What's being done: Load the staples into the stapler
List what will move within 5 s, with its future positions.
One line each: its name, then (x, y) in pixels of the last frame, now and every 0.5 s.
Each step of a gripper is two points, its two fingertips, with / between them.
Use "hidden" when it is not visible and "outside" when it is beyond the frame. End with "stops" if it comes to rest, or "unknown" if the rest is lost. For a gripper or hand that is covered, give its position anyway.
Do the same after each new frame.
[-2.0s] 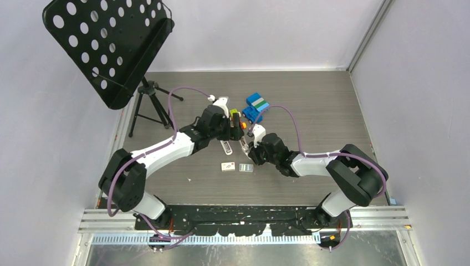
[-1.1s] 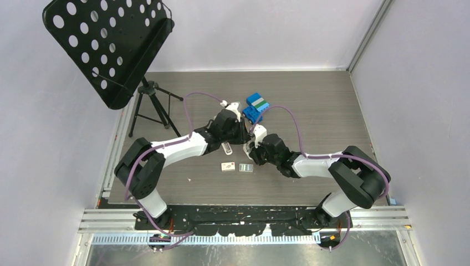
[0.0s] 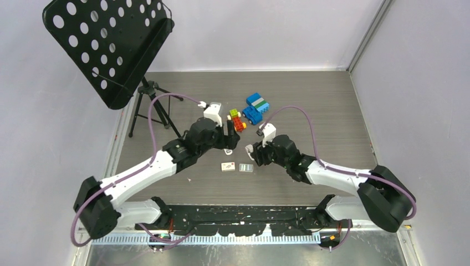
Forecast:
robot's left gripper: (222, 134)/(239, 136) (192, 134)/(215, 141) (179, 134)/(202, 145) (180, 139)/(201, 151) stops
robot's right gripper: (251, 154)/(259, 148) (252, 142)/(262, 137) (249, 145)/(256, 142) (251, 150)/(254, 149) (250, 149)/(252, 148) (251, 148)/(253, 147) (250, 149)/(255, 148) (251, 149)/(260, 146) (248, 150)/(255, 146) (250, 153)/(254, 150) (251, 157)/(255, 154)

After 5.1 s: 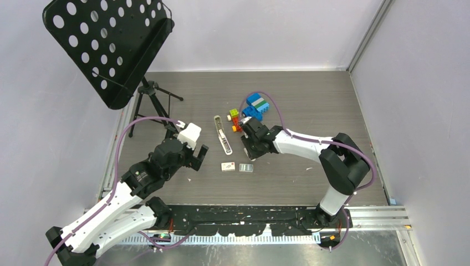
small white stapler: (250, 154) (261, 148) (275, 140) (289, 133) hidden (289, 133) stops
long white and olive stapler: (222, 135) (222, 135) (222, 135) (222, 135) (222, 135) (222, 135) (220, 136) (224, 137) (233, 141) (238, 144) (239, 146)
robot's right gripper: (251, 157)/(255, 154) (254, 152)/(258, 150) (282, 136)/(286, 135) (285, 135)/(295, 134) (258, 133)/(272, 130) (230, 146)/(243, 141) (223, 144)/(230, 141) (228, 142)/(228, 142) (241, 147)/(241, 147) (245, 149)/(245, 149) (245, 152)/(250, 149)

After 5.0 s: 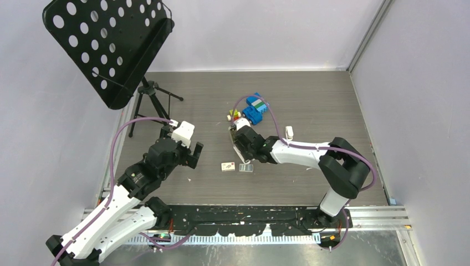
robot's right gripper: (244, 152)/(249, 150) (244, 155)/(252, 152) (242, 164)/(252, 161) (238, 161)/(242, 159) (237, 161)/(239, 159) (238, 165)/(240, 164) (239, 164)/(244, 161) (244, 166)/(249, 162) stops

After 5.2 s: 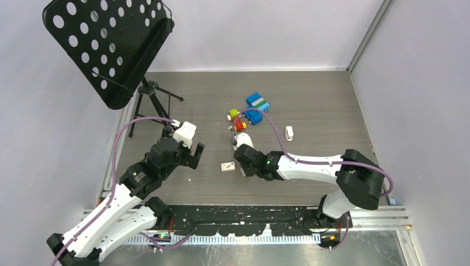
robot's right gripper: (246, 167)/(248, 166) (257, 158)/(259, 157) (266, 161)/(268, 161) (266, 166)/(271, 164) (266, 164)/(272, 162) (268, 165)/(271, 164) (268, 165)/(270, 165) (266, 168)/(272, 166) (263, 167)/(270, 166) (258, 170)/(264, 168) (265, 165)/(273, 163)

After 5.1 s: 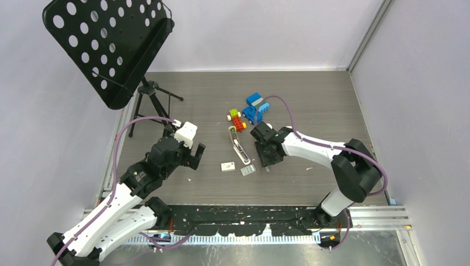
robot's right gripper: (265, 166)/(272, 163) (264, 168)/(270, 166) (265, 167)/(267, 166) (262, 160)/(264, 159) (250, 149)/(252, 148) (243, 147)/(245, 146) (241, 149)/(243, 147) (241, 151)/(242, 149) stops

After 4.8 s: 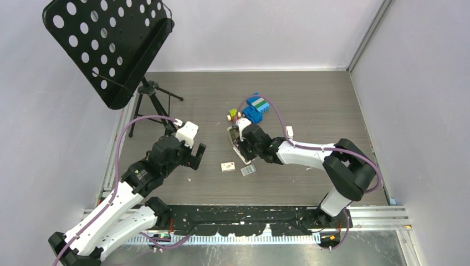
long white and olive stapler: (238, 146) (238, 146) (238, 146) (238, 146) (238, 146) (238, 146) (238, 146) (237, 147) (240, 151) (243, 155) (244, 157)
robot's left gripper: (180, 141)/(201, 152) (180, 141)/(201, 152) (181, 142)/(202, 152) (196, 140)/(217, 146) (210, 130)/(230, 134) (215, 126)/(234, 127) (222, 127)/(236, 126) (228, 129)/(233, 129) (238, 142)/(242, 142) (240, 148)/(245, 149) (223, 144)/(240, 146)
robot's right gripper: (242, 153)/(244, 152) (242, 155)/(248, 151) (244, 159)/(252, 154) (245, 159)/(250, 155) (245, 157)/(248, 155) (245, 158)/(248, 155) (245, 158)/(248, 156) (245, 158)/(247, 156) (245, 158)/(247, 156) (245, 160)/(250, 155) (247, 159)/(257, 152)

